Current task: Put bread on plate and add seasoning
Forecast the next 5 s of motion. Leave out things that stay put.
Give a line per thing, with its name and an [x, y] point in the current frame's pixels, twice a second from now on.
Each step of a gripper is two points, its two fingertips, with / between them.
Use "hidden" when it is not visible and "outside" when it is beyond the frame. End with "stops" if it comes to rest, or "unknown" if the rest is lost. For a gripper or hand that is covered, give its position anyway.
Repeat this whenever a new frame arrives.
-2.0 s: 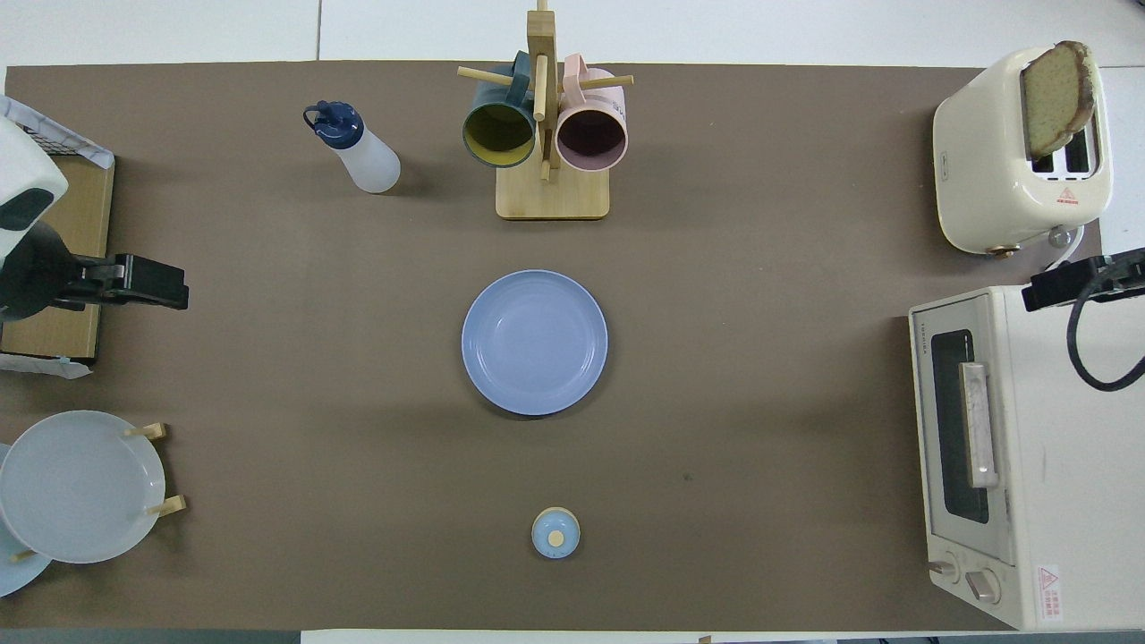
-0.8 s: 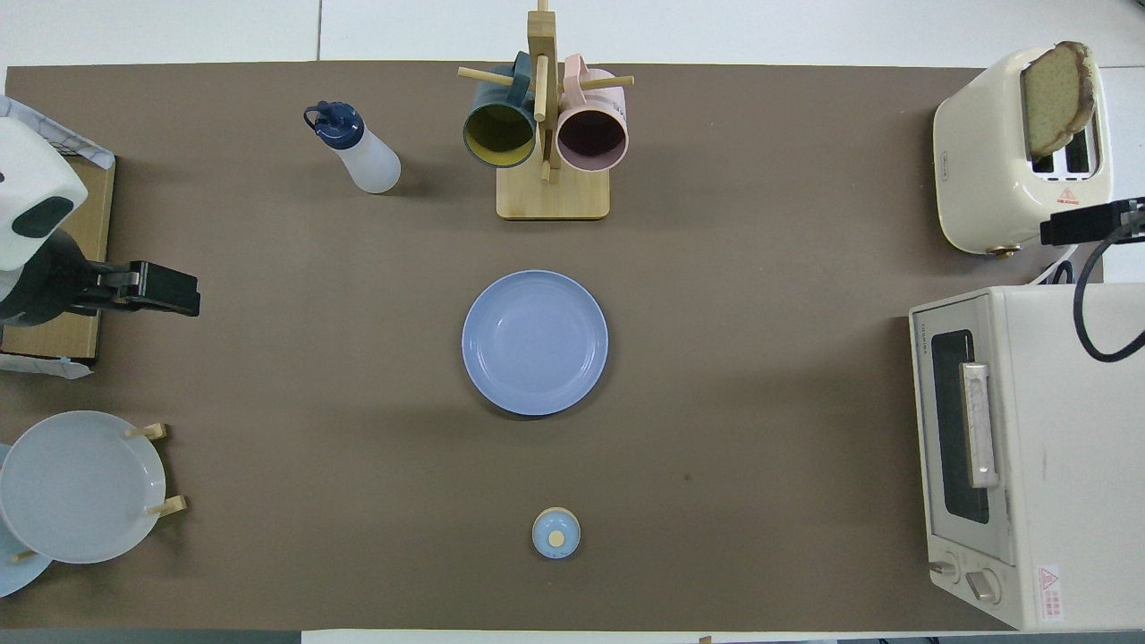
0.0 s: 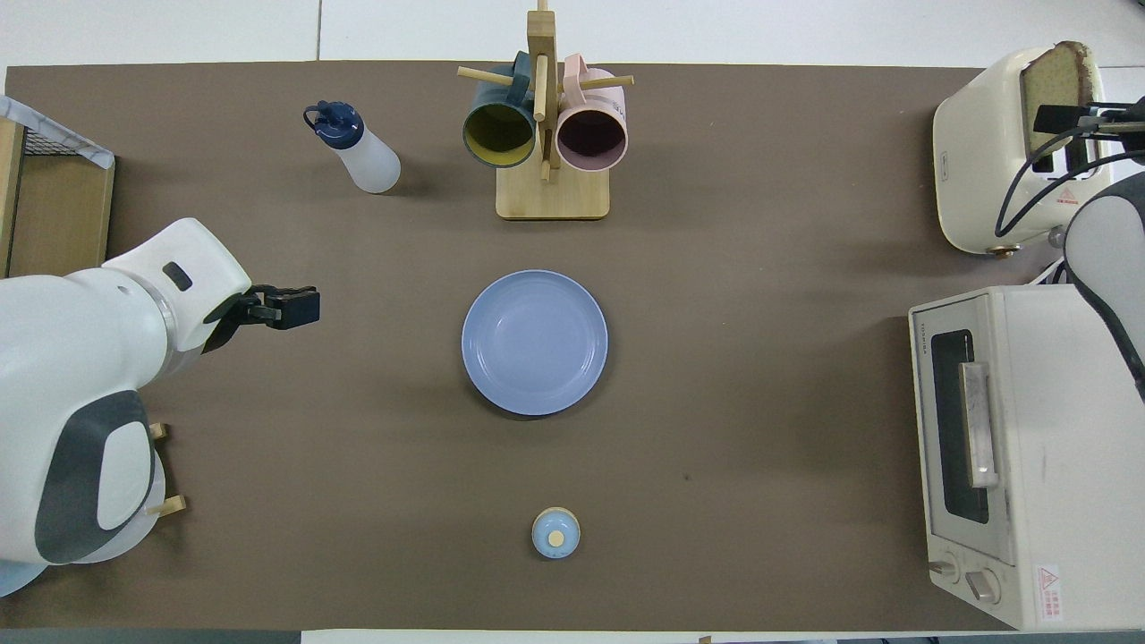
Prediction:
slice of bread: [1057, 102] [1057, 102] [1062, 100] [1049, 124] [912, 211] [722, 314] [601, 336] [548, 327] [542, 329] [538, 341] [538, 346]
robot's left gripper: [304, 292]/[223, 284] [333, 272]/[258, 266] [370, 242]/[303, 237] [395, 237]/[334, 235] [401, 208]/[339, 210] [390, 181]/[327, 183] [395, 164]/[332, 167] [394, 152]/[331, 155] [390, 148]/[326, 151] [389, 147]/[329, 151] [372, 139]/[338, 143]
robot's right gripper: [1125, 116]/[1041, 113] [1097, 99]/[1032, 101] [1086, 91]/[1074, 94] [1089, 99]/[1081, 101] [920, 192]/[911, 195] [743, 299]/[736, 299] [595, 328]/[589, 329] [552, 325]/[545, 325] [555, 325]/[549, 325] [547, 344]/[541, 345] [550, 349]/[545, 350]

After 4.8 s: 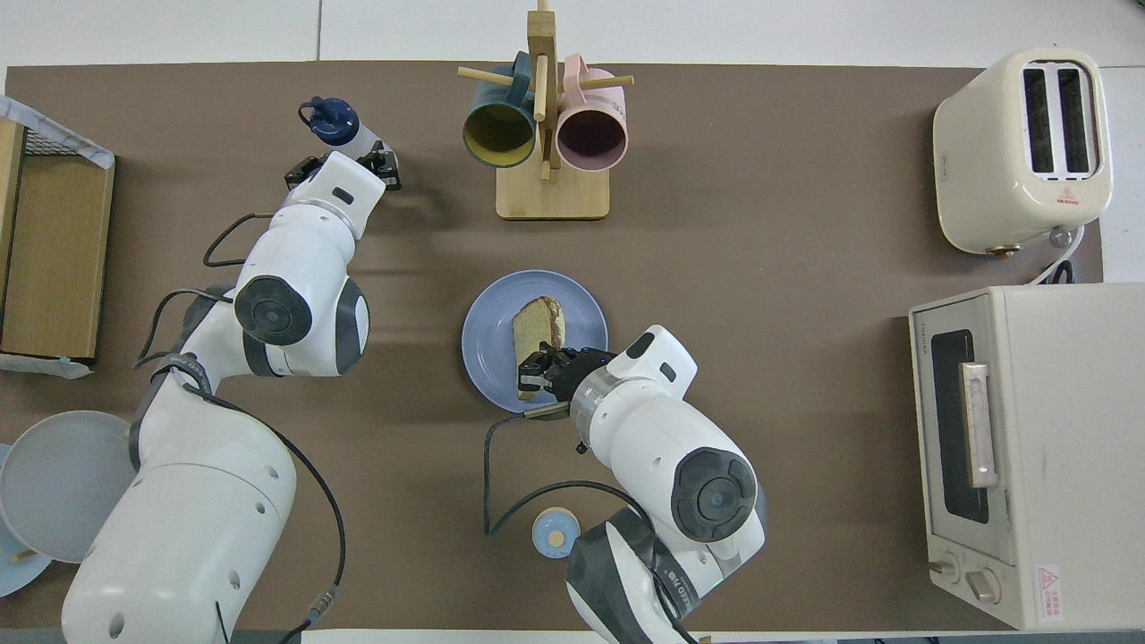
seasoning bottle with blue cap: [352, 145] [342, 138] [310, 113] [284, 97] [256, 126] [255, 227] [351, 324] [407, 379] [419, 400] stops
robot's left gripper: [377, 143]/[342, 145] [367, 135]/[333, 139] [347, 118]/[318, 123] [305, 96]/[273, 100] [281, 122]/[245, 117] [254, 252]/[224, 229] [365, 365]/[345, 332] [390, 417]/[380, 379] [397, 433]/[392, 395] stops
robot's right gripper: [548, 348]/[542, 348] [555, 349]/[545, 350] [589, 359]/[528, 363] [608, 346]/[542, 347] [622, 315]/[549, 313] [624, 302]/[548, 278] [610, 316]/[532, 284] [567, 337]/[489, 305] [517, 371]/[446, 350] [495, 384]/[439, 370] [482, 388]/[442, 379]

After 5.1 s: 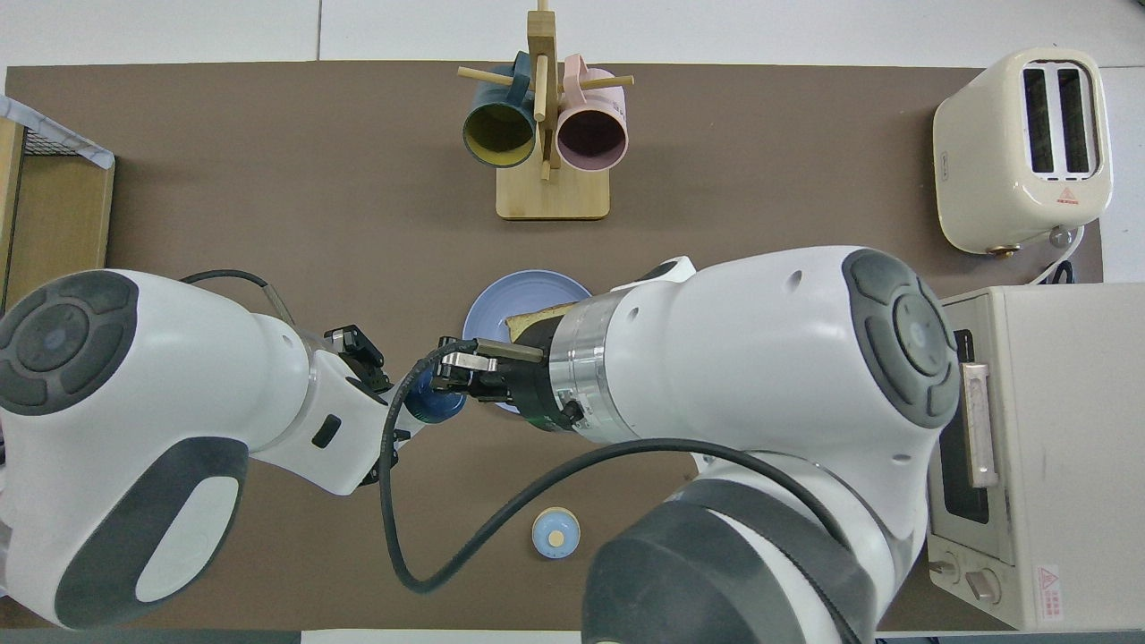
seasoning bottle with blue cap: [419, 404] [419, 403] [417, 398] [414, 395] [407, 393] [406, 393] [404, 390] [399, 368] [379, 301] [376, 217] [337, 159]
robot's left gripper: [398, 431]/[392, 393] [398, 430]/[392, 391] [398, 429]/[392, 390] [398, 423]/[391, 384] [397, 412]/[389, 373] [399, 417]/[392, 378] [397, 421]/[390, 383] [395, 394]/[383, 357] [391, 312]/[364, 285] [400, 215]/[367, 205] [356, 152]/[323, 149]
robot's right gripper: [483, 387]/[442, 378] [482, 378]/[447, 370] [470, 374]/[457, 371] [465, 368]/[452, 363] [454, 348]/[443, 341] [468, 294]/[461, 287] [581, 313]/[524, 282] [819, 297]/[743, 279] [970, 296]/[872, 292] [1048, 294]/[947, 302] [1075, 306]/[974, 313]

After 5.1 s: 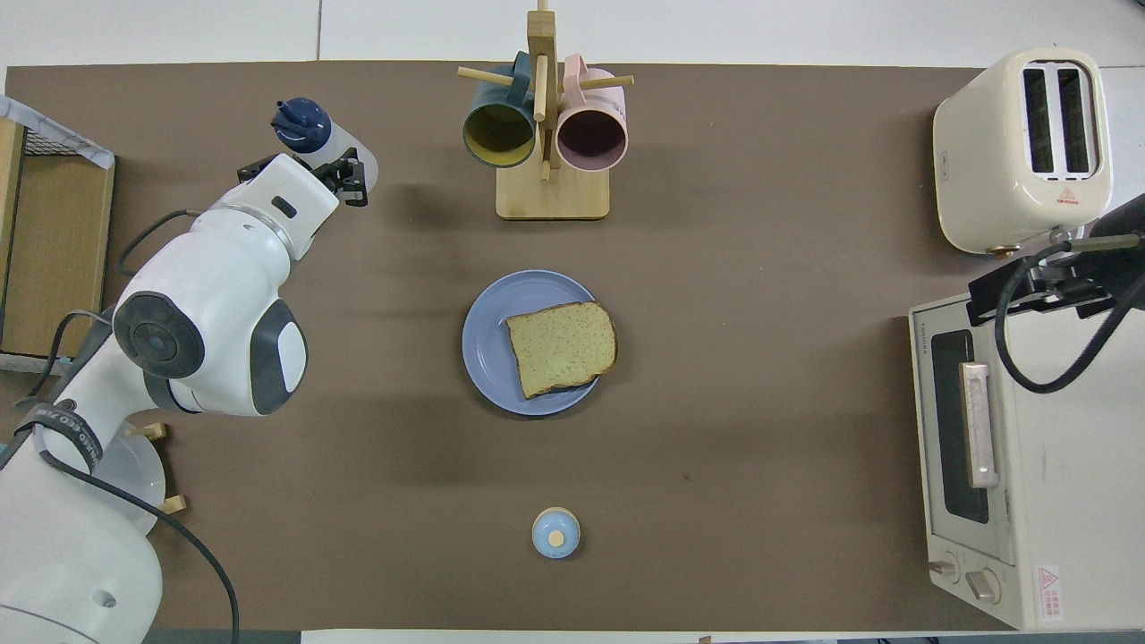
seasoning bottle with blue cap: [327, 149] [340, 147] [338, 141] [332, 146] [349, 205] [448, 342] [482, 403] [444, 404] [440, 401] [430, 406] [416, 341]
robot's left gripper: [347, 148]/[314, 146] [361, 143]/[330, 139] [360, 137]/[329, 134] [349, 153]/[315, 145] [416, 314]/[386, 291] [444, 402]/[426, 369] [446, 424]/[438, 390] [433, 418]/[431, 385] [420, 413]/[422, 380] [412, 416]/[418, 383] [394, 353]/[400, 320]

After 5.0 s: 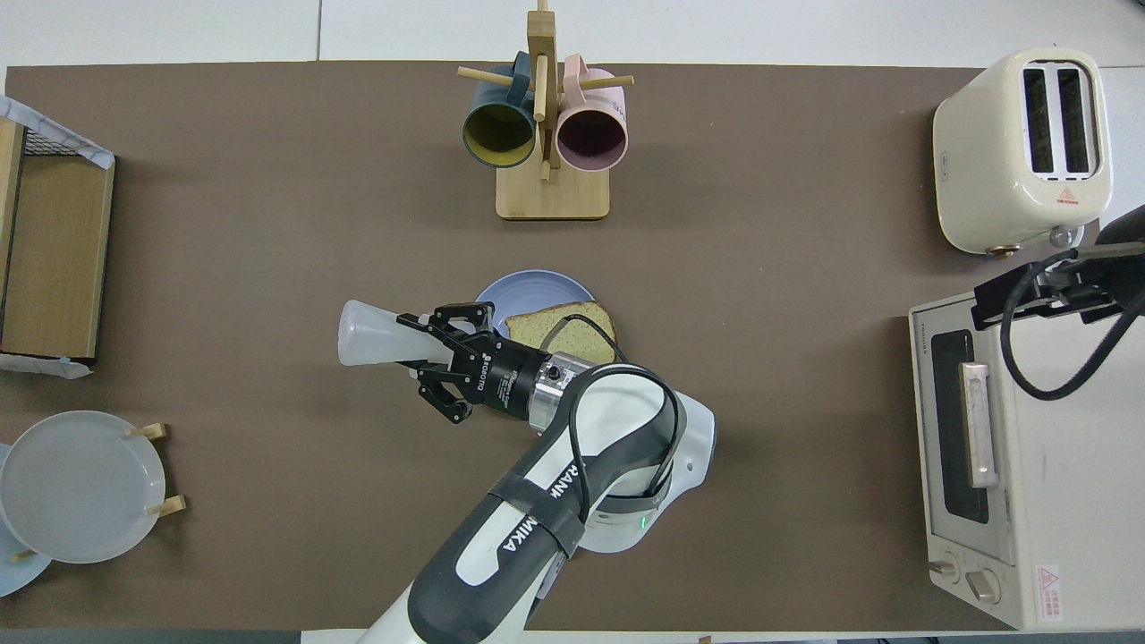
seasoning bottle with blue cap: [415, 338] [457, 372] [435, 340] [425, 319] [441, 328] [430, 315] [460, 331] [457, 323] [380, 274] hidden [318, 154]
robot's left gripper: [394, 352]/[400, 319] [446, 387]/[456, 356] [406, 342]/[414, 310] [410, 330]/[419, 300] [424, 339]/[435, 310] [391, 311]/[401, 281] [447, 344]/[458, 314] [440, 337]/[443, 304] [372, 280]/[363, 247] [310, 224]/[287, 196] [325, 160]/[292, 148]

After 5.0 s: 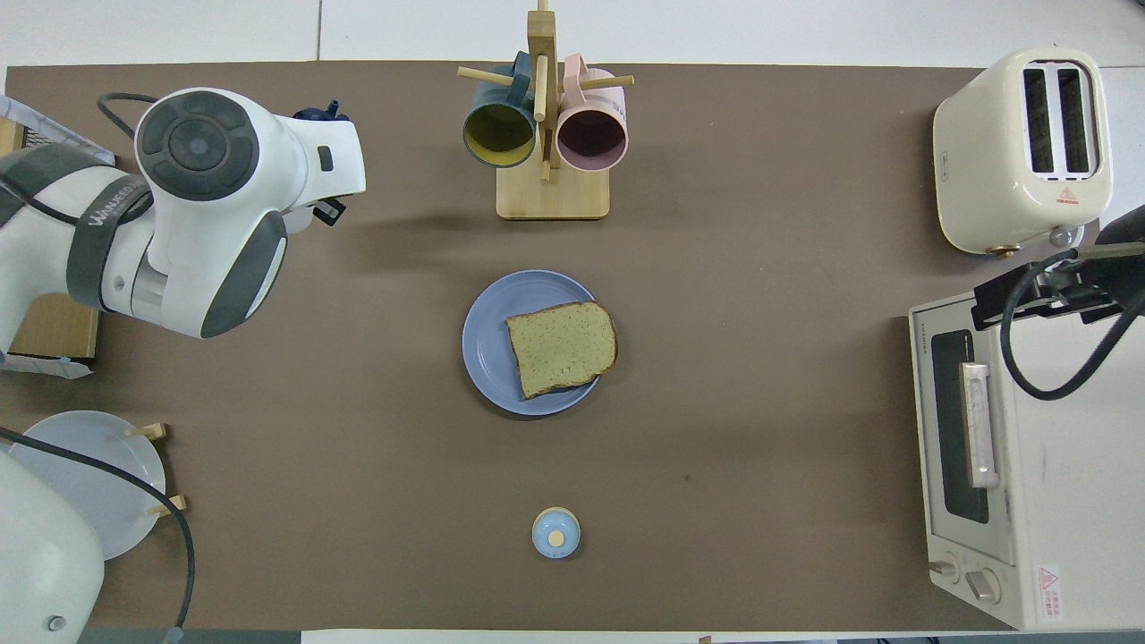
seasoning bottle with blue cap: [318, 154] [318, 136] [338, 130] [343, 136] stops
robot's left gripper: [326, 158]/[293, 146] [343, 128]/[311, 129] [363, 134]/[334, 135] [356, 135]/[327, 134] [362, 141]/[333, 139] [368, 145]/[323, 141] [376, 152]/[313, 147] [384, 198]/[321, 192] [441, 244]/[376, 237] [425, 241]/[349, 241] [380, 221]/[293, 230]

